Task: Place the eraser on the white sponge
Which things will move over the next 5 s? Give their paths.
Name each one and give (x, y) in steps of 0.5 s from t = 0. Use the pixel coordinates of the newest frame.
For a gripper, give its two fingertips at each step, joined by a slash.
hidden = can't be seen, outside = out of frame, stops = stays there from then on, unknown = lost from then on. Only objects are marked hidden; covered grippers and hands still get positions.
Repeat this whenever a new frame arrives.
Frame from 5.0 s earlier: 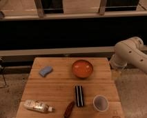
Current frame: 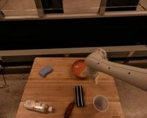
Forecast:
robot gripper: (82, 75)/(96, 84) (80, 77)/(95, 84) (79, 79)/(94, 85) (77, 81)/(93, 86) (76, 83)/(92, 87) (74, 85)/(91, 88) (74, 85)/(90, 89) (73, 86)/(89, 90) (73, 88)/(87, 91) (74, 89)/(85, 92) (76, 91)/(83, 92)

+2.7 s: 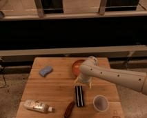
black eraser with white stripes: (79, 96) (79, 96) (79, 96) (79, 96) (79, 97) (78, 96) (76, 93) (74, 90) (71, 87) (69, 84) (66, 81)
robot gripper: (74, 85)/(90, 88) (73, 85)/(90, 89) (73, 87)/(88, 91) (74, 89)/(86, 91) (75, 90)/(84, 92) (75, 90)/(82, 91) (72, 87)/(80, 88) (70, 85)/(77, 86) (67, 82)/(75, 83) (65, 79)/(72, 80) (62, 77)/(70, 77)

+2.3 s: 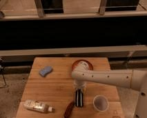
black eraser with white stripes: (79, 97) (77, 94) (74, 91) (72, 88) (70, 85) (67, 82) (65, 79) (63, 77) (60, 74) (58, 71) (55, 68)
robot gripper: (76, 91)/(83, 92) (73, 88)/(81, 89) (71, 86)/(78, 87) (68, 83)/(76, 84) (66, 80)/(73, 81) (63, 78)/(71, 78) (61, 75)/(68, 75) (58, 73)/(66, 73) (56, 70)/(63, 70) (53, 67)/(61, 67) (51, 65)/(58, 64)

